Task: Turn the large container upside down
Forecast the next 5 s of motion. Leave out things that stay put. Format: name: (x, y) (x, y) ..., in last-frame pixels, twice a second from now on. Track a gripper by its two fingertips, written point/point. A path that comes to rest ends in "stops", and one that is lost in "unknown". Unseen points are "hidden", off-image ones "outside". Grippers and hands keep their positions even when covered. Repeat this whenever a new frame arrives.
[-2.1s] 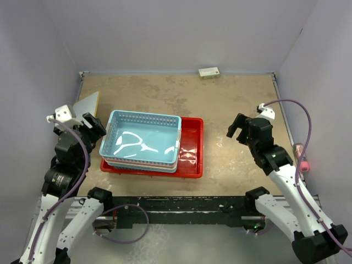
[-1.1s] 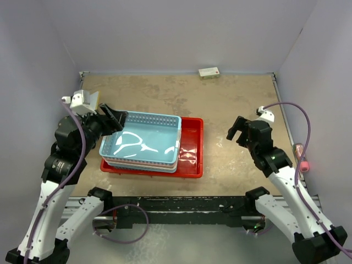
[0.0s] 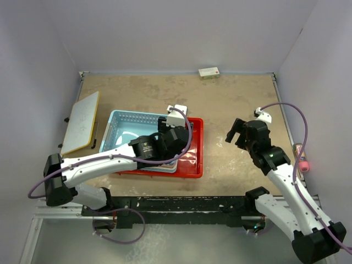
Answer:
light blue perforated basket: (141, 140) (141, 140) (141, 139) (148, 114) (157, 85) (174, 71) (186, 75) (192, 85) (207, 79) (218, 75) (205, 84)
robot's left gripper: (171, 129)/(187, 132) (172, 132)/(183, 133) (177, 137)/(179, 137) (182, 119)/(184, 119) (186, 85)/(189, 85) (196, 61)/(199, 60) (209, 67)/(211, 66) (210, 75)/(212, 74) (220, 64)/(221, 63) (219, 61)/(219, 59) (191, 62)/(190, 60)
robot's right gripper: (229, 134)/(248, 140) (229, 134)/(248, 141) (230, 136)/(249, 142) (230, 136)/(249, 142) (229, 135)/(248, 141) (224, 132)/(244, 137) (236, 120)/(257, 128) (237, 118)/(258, 126) (238, 118)/(259, 126) (242, 116)/(263, 125) (242, 116)/(262, 125)

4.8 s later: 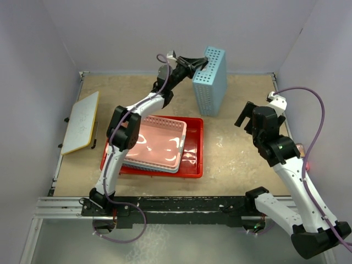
light blue perforated basket: (211, 81) (195, 87) (192, 93) (191, 95) (171, 91) (149, 87) (141, 85) stops
pink perforated basket: (147, 141) (147, 141) (147, 141) (147, 141) (147, 141) (147, 141) (147, 141) (147, 141) (148, 138) (160, 115) (172, 91)
robot's left gripper: (207, 61)/(207, 60) (172, 77)/(171, 71) (157, 89)/(164, 80) (147, 79)/(159, 74) (125, 72)/(141, 67) (121, 87)/(137, 82) (136, 94)/(152, 91) (173, 119)/(190, 124) (174, 140)/(184, 143) (185, 134)/(186, 135) (201, 102)/(204, 102)
robot's right gripper: (242, 116)/(263, 125) (240, 116)/(260, 125) (217, 115)/(234, 121) (217, 96)/(232, 105) (198, 91)/(211, 99) (156, 94)/(167, 99) (185, 96)/(198, 101) (223, 113)/(242, 121) (229, 117)/(248, 127) (230, 115)/(249, 124) (236, 111)/(256, 121)

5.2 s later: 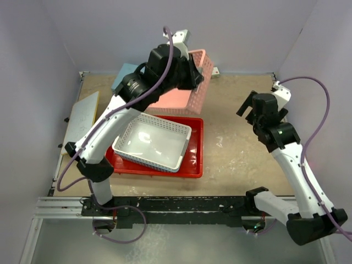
light blue perforated basket: (141, 85) (141, 85) (141, 85) (141, 85) (141, 85) (141, 85) (141, 85) (140, 85) (131, 83) (115, 82) (115, 82)
pink perforated basket: (176, 83) (199, 82) (220, 89) (224, 94) (214, 97) (209, 99) (206, 102) (202, 100) (184, 93) (170, 89) (170, 89)
robot's left gripper: (202, 78)/(204, 78) (232, 63)/(233, 62) (232, 74)/(232, 73) (216, 75)/(215, 74) (192, 90)/(193, 81) (181, 81)/(189, 75) (167, 84)/(179, 80) (157, 85)/(172, 84) (145, 103)/(160, 101) (147, 106)/(163, 105) (180, 131)/(197, 137)
robot's right gripper: (245, 108)/(265, 119) (259, 110)/(279, 123) (259, 112)/(280, 125) (255, 111)/(276, 123) (251, 115)/(271, 126) (236, 119)/(256, 127) (229, 116)/(246, 126) (221, 106)/(234, 115) (193, 90)/(206, 95) (194, 87)/(209, 92) (228, 111)/(245, 121)

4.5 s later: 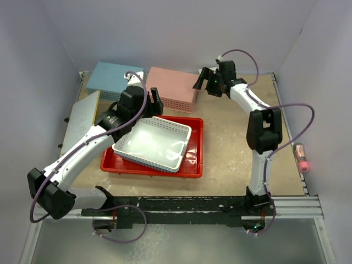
white perforated basket: (152, 142) (153, 142) (153, 141) (157, 133) (179, 100) (226, 85) (261, 97) (247, 101) (242, 105) stops
robot's left gripper: (148, 106)/(163, 105) (181, 132)/(197, 138) (184, 149)/(190, 151) (189, 140)/(190, 141) (210, 100)/(211, 100) (240, 82)/(241, 82) (257, 88)/(257, 87) (230, 85)/(230, 84) (217, 99)/(222, 91) (205, 102)/(215, 98) (200, 86)/(213, 85)
robot's right gripper: (195, 87)/(209, 93) (228, 112)/(245, 121) (234, 120)/(252, 130) (234, 121)/(252, 131) (247, 113)/(265, 126) (287, 110)/(303, 129) (292, 108)/(311, 127) (287, 107)/(307, 124) (266, 106)/(288, 116) (232, 133)/(251, 141) (228, 136)/(245, 145)

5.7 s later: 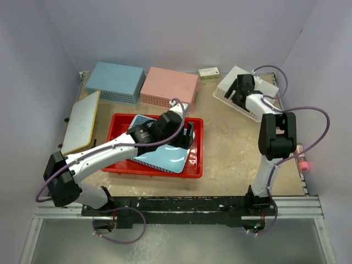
light blue perforated basket: (157, 145) (156, 144) (156, 138) (179, 112) (233, 97) (244, 115) (255, 135) (257, 144) (256, 139) (251, 134) (247, 138)
robot's left gripper: (178, 136)/(192, 141) (181, 146)/(195, 152) (185, 148)/(187, 149) (198, 101)/(200, 101) (238, 90)/(238, 89) (244, 101)/(244, 99) (241, 117)/(241, 116) (244, 131)/(242, 123) (249, 126)/(257, 121) (245, 119)/(258, 118) (240, 122)/(248, 118)
robot's right gripper: (230, 97)/(245, 106) (234, 97)/(250, 107) (232, 121)/(248, 131) (238, 99)/(253, 110) (276, 72)/(294, 86) (293, 75)/(314, 91) (286, 76)/(307, 91) (282, 78)/(302, 92) (281, 78)/(302, 92) (280, 78)/(300, 92) (276, 79)/(296, 92)

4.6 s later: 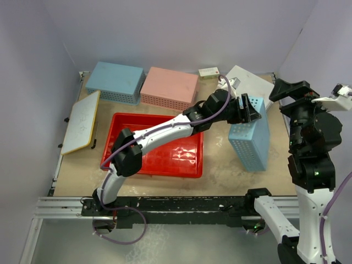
light blue perforated basket: (250, 134) (248, 139) (251, 142) (251, 142) (254, 144) (258, 147) (262, 150) stops
large red container: (153, 146) (153, 146) (153, 146) (153, 146) (153, 146) (153, 146) (153, 146) (153, 146) (153, 146) (153, 146) (159, 136)
robot's left gripper: (245, 119)/(258, 118) (242, 124)/(248, 118) (245, 127)/(245, 117) (245, 126)/(244, 117) (245, 126)/(244, 116) (234, 126)/(237, 117) (213, 116)/(223, 113) (203, 140)/(217, 142) (201, 139)/(213, 141) (191, 144)/(205, 148) (199, 151)/(201, 151)
robot's right gripper: (279, 78)/(299, 92) (276, 79)/(296, 92) (266, 85)/(286, 98) (252, 115)/(273, 125) (241, 126)/(261, 135) (246, 129)/(267, 138) (243, 139)/(263, 148) (239, 130)/(258, 139) (238, 128)/(256, 137) stops

